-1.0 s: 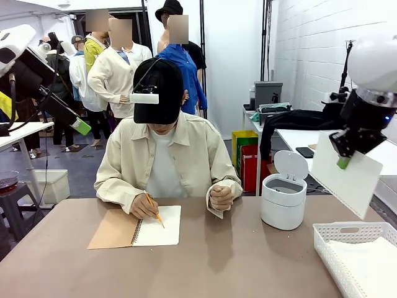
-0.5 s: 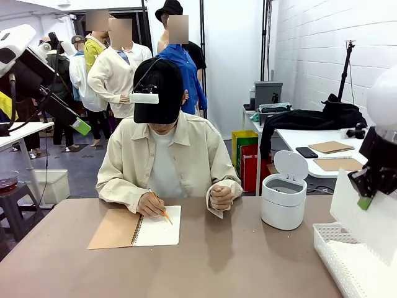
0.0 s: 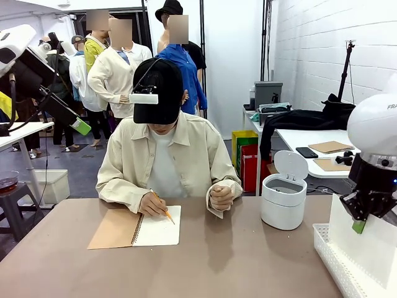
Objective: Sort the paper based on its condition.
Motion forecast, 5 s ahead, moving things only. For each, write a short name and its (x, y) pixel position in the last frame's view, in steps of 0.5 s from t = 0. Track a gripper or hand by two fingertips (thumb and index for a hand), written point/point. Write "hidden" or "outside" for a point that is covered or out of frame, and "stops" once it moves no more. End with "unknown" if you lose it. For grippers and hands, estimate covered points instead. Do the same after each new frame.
white sheet of paper: (363, 240) (355, 244) (352, 246) (352, 247) (355, 247) (366, 259) (367, 265) stops
orange pencil: (163, 207) (161, 205) (156, 206) (149, 208) (139, 214) (143, 214) (144, 212) (138, 214) (137, 212) (141, 211) (145, 210)
hand on the left: (166, 209)/(166, 215) (164, 208)/(163, 213) (159, 209)/(158, 214) (152, 211)/(151, 215) (141, 216)/(139, 222) (146, 215)/(145, 220) (147, 214)/(146, 218) (141, 216)/(140, 221) (140, 214)/(138, 219) (144, 214)/(143, 219) (148, 213)/(147, 218)
robot's right gripper: (359, 232)/(359, 232) (354, 242)/(353, 242) (348, 238)/(348, 238) (349, 240)/(349, 240) (352, 240)/(348, 239) (381, 245)/(358, 242) outside/(364, 217) outside/(361, 197) (394, 194)/(358, 200) (328, 174)/(301, 178) (277, 147)/(254, 152)

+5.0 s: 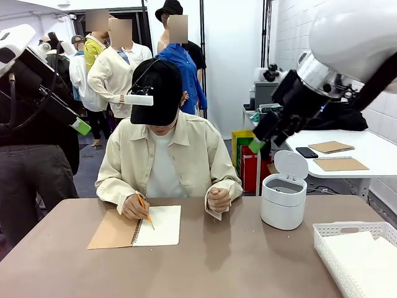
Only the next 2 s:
robot's right gripper: (277, 147)/(254, 152) (256, 124)/(234, 129) (243, 116)/(220, 122) stops

